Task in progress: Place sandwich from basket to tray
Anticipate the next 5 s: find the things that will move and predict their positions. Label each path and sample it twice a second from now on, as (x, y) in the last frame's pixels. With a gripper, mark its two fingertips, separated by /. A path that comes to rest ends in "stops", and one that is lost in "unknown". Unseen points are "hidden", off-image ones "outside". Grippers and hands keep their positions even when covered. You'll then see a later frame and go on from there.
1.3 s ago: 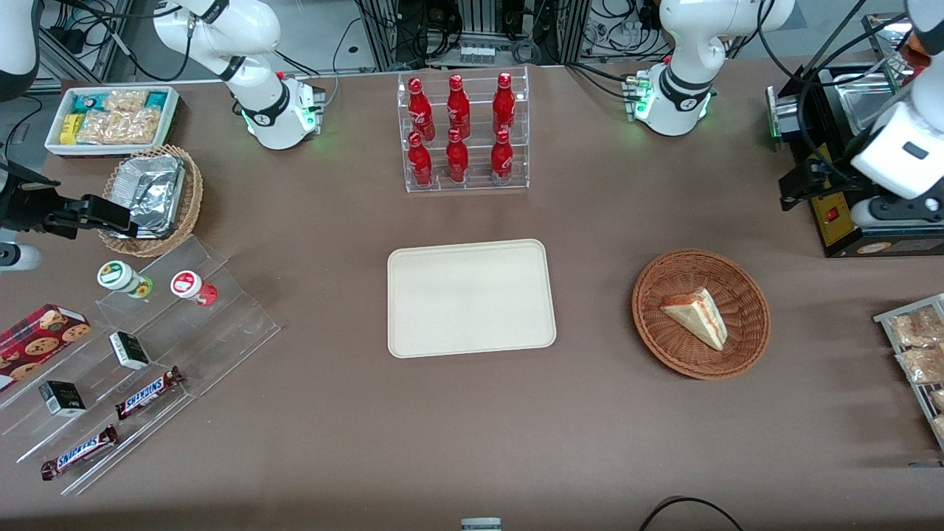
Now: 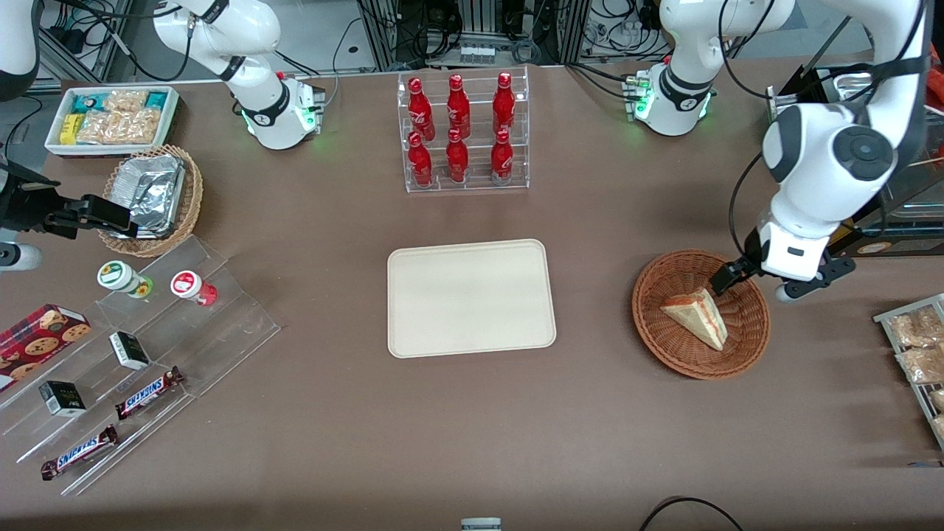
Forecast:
triangular sandwich: (698, 317) (698, 317) (698, 317) (698, 317) (664, 302) (629, 286) (595, 271) (535, 275) (473, 280) stops
gripper: (719, 290)/(757, 272) (698, 306)/(727, 284) (686, 314)/(713, 292) (687, 314)/(705, 298) (695, 313)/(701, 308) (692, 284)/(700, 279) (588, 246)/(598, 244) (502, 251)/(509, 250) (466, 264)/(472, 264) (464, 266)/(473, 266) (451, 266)/(487, 266)

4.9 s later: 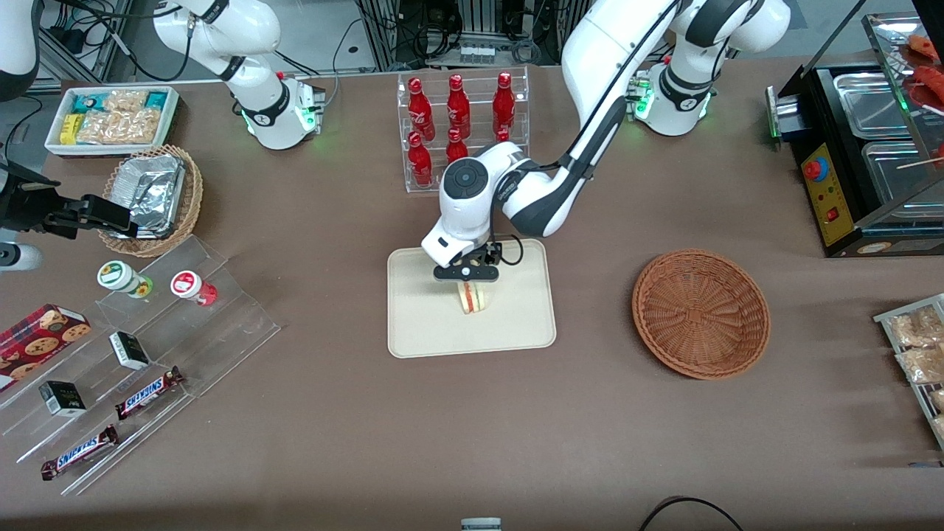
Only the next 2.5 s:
gripper: (453, 267)/(483, 267) (490, 256)/(535, 250) (579, 242)/(631, 232) (689, 220)/(747, 215) (761, 199)/(823, 197) (755, 198)/(815, 197)

